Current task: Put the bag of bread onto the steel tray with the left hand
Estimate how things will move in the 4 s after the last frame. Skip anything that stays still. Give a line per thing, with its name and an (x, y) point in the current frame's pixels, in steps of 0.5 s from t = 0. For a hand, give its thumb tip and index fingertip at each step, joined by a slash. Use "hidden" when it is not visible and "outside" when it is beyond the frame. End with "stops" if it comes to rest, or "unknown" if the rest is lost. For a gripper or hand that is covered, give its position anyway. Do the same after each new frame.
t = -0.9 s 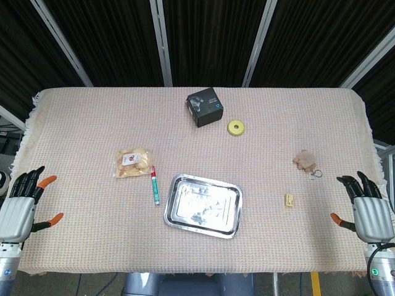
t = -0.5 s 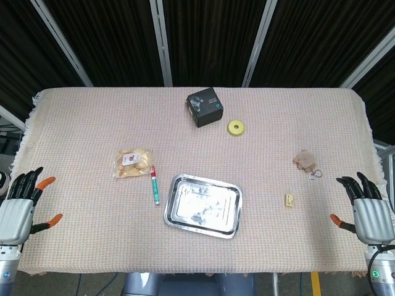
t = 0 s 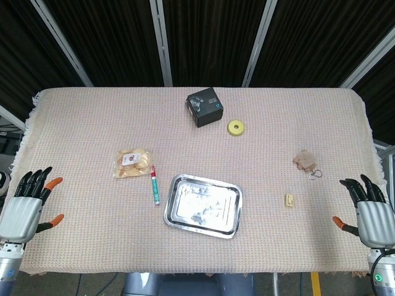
clear bag of bread: (134, 163) (134, 163) (134, 163) (134, 163) (136, 162) (161, 166) (194, 192) (207, 218) (207, 218)
left robot hand: (63, 215)/(62, 179) (78, 206)/(79, 163) (114, 179)/(124, 141) (127, 176)/(136, 144) (138, 171)/(144, 148) (161, 173)/(165, 154) (191, 197)/(202, 178) (190, 207)/(211, 172) (146, 189)/(156, 151)
right robot hand: (333, 217)/(340, 181) (333, 217)/(339, 181) (338, 220)/(346, 183) (341, 221)/(348, 184) (342, 221)/(350, 184) (340, 221)/(348, 184) (340, 222)/(348, 185) (342, 223)/(350, 186) (339, 220)/(346, 183)

